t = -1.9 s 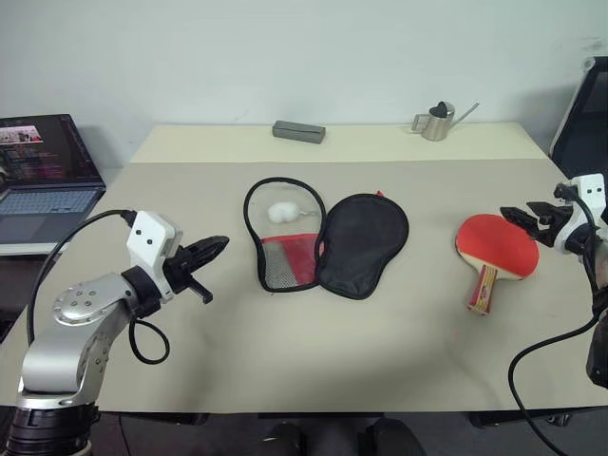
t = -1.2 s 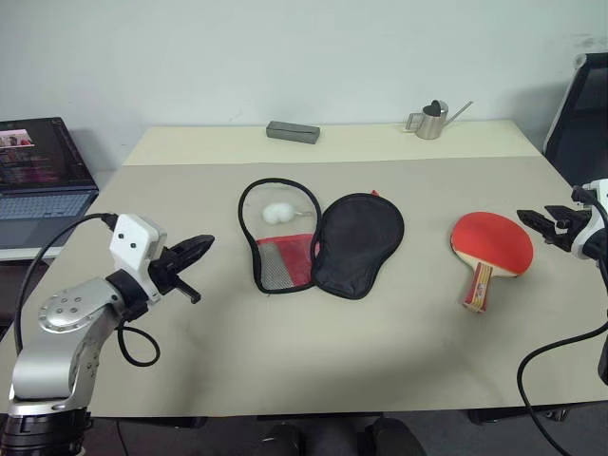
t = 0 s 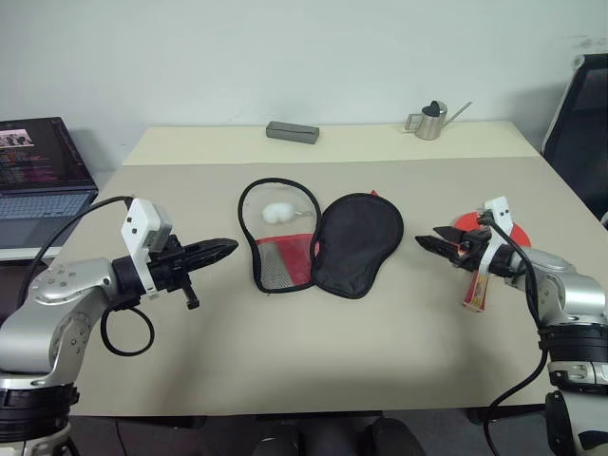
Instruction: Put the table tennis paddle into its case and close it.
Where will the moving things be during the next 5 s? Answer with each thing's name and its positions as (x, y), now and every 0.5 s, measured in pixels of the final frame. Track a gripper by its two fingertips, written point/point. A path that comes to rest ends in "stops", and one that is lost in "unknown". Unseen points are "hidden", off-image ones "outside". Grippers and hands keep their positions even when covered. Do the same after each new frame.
red and black paddle case: (320, 237) (320, 237) (317, 237) (314, 237) (314, 237) (326, 239) (333, 238) (334, 237) (334, 240) stops
left gripper: (238, 244)/(237, 241) (246, 250)/(244, 247) (249, 249)/(247, 246) (251, 249)/(249, 246) (252, 261)/(250, 258) (263, 270)/(261, 268) (280, 269)/(278, 267) (289, 270)/(287, 267) (291, 269)/(290, 266) (296, 260)/(294, 257) (306, 255)/(304, 252)
right gripper: (415, 237)/(433, 228) (391, 250)/(409, 245) (375, 254)/(387, 252) (373, 254)/(378, 253) (377, 253)/(380, 251) (394, 245)/(397, 243) (405, 236)/(408, 233) (404, 228)/(401, 209) (401, 225)/(409, 192) (430, 230)/(455, 199) (448, 251)/(495, 238)

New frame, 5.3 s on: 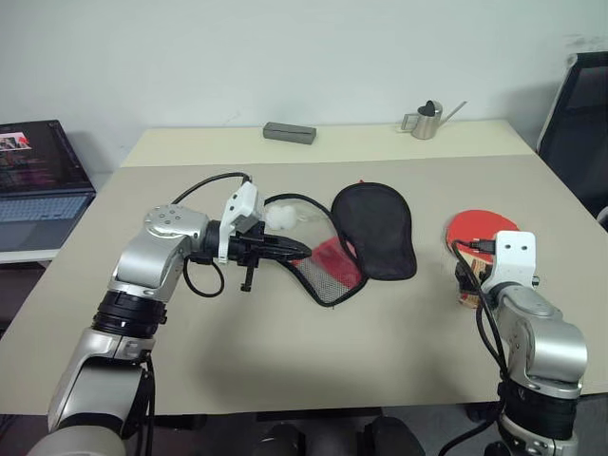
red table tennis paddle: (484, 252) (479, 250) (471, 245) (465, 221) (437, 194) (380, 201) (378, 208) (375, 214) (373, 219) stops
left gripper: (312, 254)/(310, 251) (312, 254)/(310, 251) (310, 253)/(308, 250) (303, 248)/(301, 245) (280, 239)/(278, 237) (263, 236)/(261, 233) (258, 229)/(256, 226) (253, 222)/(251, 219) (248, 222)/(246, 219) (237, 245)/(236, 242) (227, 268)/(225, 265)
right gripper: (457, 266)/(518, 266) (454, 268)/(501, 268) (454, 267)/(483, 267) (461, 249)/(479, 249) (439, 228)/(457, 226) (387, 233)/(405, 230) (382, 239)/(400, 235) (376, 245)/(394, 240) (373, 247)/(392, 239) (369, 236)/(392, 220) (366, 225)/(393, 201)

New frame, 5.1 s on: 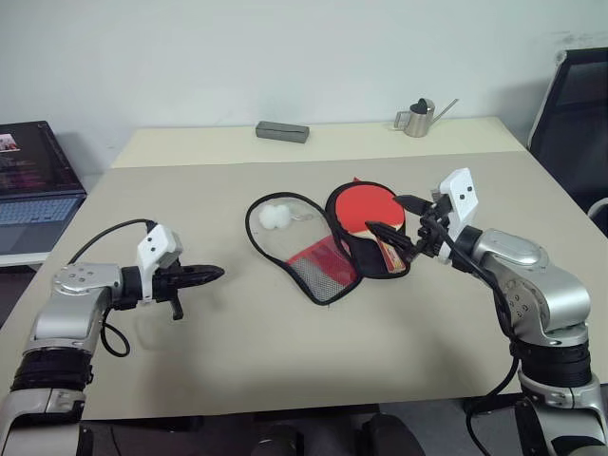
red and black paddle case: (330, 240) (332, 240) (335, 239) (357, 225) (374, 224) (373, 229) stops
left gripper: (225, 273)/(223, 270) (255, 264)/(253, 262) (286, 245)/(284, 243) (334, 221)/(331, 218) (368, 222)/(355, 204) (349, 228)/(333, 199) (311, 243)/(299, 207) (288, 248)/(274, 210) (282, 245)/(265, 208) (274, 249)/(258, 213) (269, 257)/(253, 222)
right gripper: (365, 223)/(393, 198) (362, 232)/(389, 206) (371, 238)/(395, 212) (380, 244)/(407, 218) (395, 239)/(427, 218) (395, 233)/(425, 218) (384, 233)/(412, 224) (385, 235)/(411, 228) (387, 234)/(400, 232) (391, 237)/(398, 236) (389, 242)/(396, 241)

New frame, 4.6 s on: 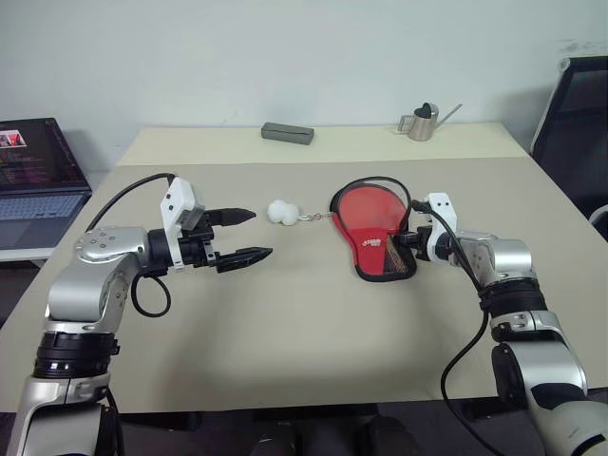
red table tennis paddle: (377, 223) (373, 225) (371, 223) (371, 223) (366, 223) (368, 224) (368, 230) (372, 246) (382, 267) (389, 287) (394, 305)
red and black paddle case: (374, 228) (372, 230) (370, 230) (370, 230) (364, 230) (366, 230) (367, 236) (371, 253) (380, 276) (386, 297) (392, 316)
white plush zipper charm: (283, 213) (287, 213) (288, 213) (288, 213) (284, 214) (284, 214) (284, 214) (289, 215) (302, 220) (313, 228) (322, 237)
left gripper: (273, 250)/(257, 215) (268, 259)/(252, 224) (268, 259)/(252, 225) (270, 258)/(254, 222) (271, 257)/(255, 221) (267, 266)/(253, 229) (265, 284)/(254, 245) (267, 309)/(262, 268) (272, 335)/(272, 287) (274, 356)/(281, 304) (275, 373)/(287, 317)
right gripper: (392, 238)/(398, 237) (388, 243)/(395, 242) (390, 229)/(405, 231) (388, 238)/(399, 239) (381, 237)/(391, 238) (385, 239)/(392, 238) (388, 244)/(393, 243) (393, 262)/(398, 261) (400, 289)/(405, 287) (408, 312)/(413, 310) (416, 332)/(422, 330)

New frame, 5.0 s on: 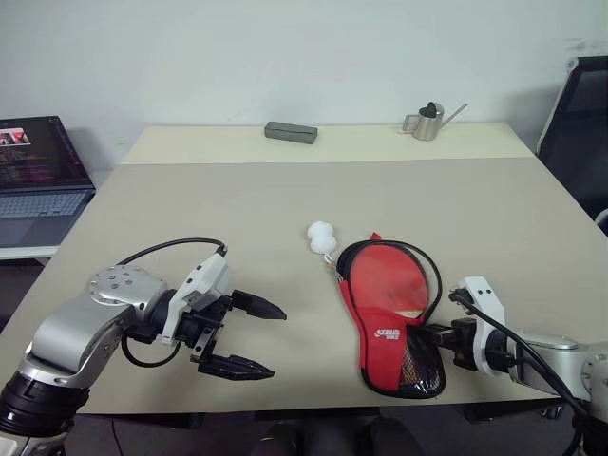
left gripper: (275, 373)/(287, 317) (272, 373)/(284, 316) (271, 369)/(282, 315) (272, 363)/(281, 310) (270, 304)/(264, 262) (273, 277)/(258, 242) (279, 266)/(262, 232) (291, 251)/(270, 222) (313, 242)/(291, 220) (333, 244)/(312, 223) (339, 258)/(318, 237)
right gripper: (416, 332)/(422, 330) (420, 336)/(426, 334) (409, 326)/(425, 320) (413, 329)/(432, 313) (397, 296)/(420, 268) (363, 282)/(382, 251) (361, 288)/(379, 260) (357, 287)/(378, 261) (349, 286)/(372, 260) (346, 283)/(370, 259) (351, 276)/(376, 255)

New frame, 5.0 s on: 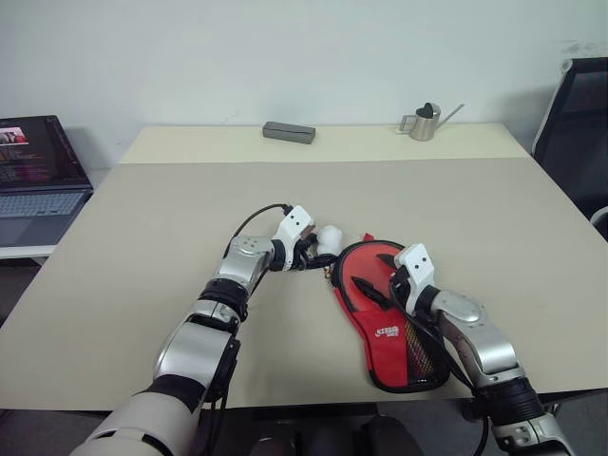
red table tennis paddle: (390, 304) (390, 304) (386, 304) (380, 304) (376, 303) (368, 301) (363, 302) (363, 305) (367, 312) (371, 314) (372, 314)
red and black paddle case: (389, 314) (389, 314) (385, 314) (379, 313) (375, 313) (368, 310) (363, 311) (363, 315) (366, 322) (370, 326) (371, 325)
white plush zipper charm: (329, 241) (327, 243) (313, 257) (312, 246) (322, 240) (319, 234) (315, 224) (322, 212) (333, 204) (351, 199) (365, 220)
left gripper: (339, 258)/(318, 237) (332, 256)/(329, 253) (319, 271)/(316, 268) (317, 259)/(314, 256) (324, 253)/(321, 250) (321, 246)/(318, 243) (318, 234)/(315, 231) (324, 223)/(321, 219) (333, 216)/(330, 212) (351, 210)/(347, 206) (365, 230)/(362, 227)
right gripper: (351, 276)/(376, 255) (358, 279)/(385, 257) (352, 282)/(376, 261) (346, 284)/(370, 262) (343, 283)/(367, 261) (337, 282)/(362, 260) (332, 283)/(358, 261) (329, 286)/(356, 264) (328, 294)/(355, 270) (320, 305)/(349, 281) (320, 304)/(349, 281)

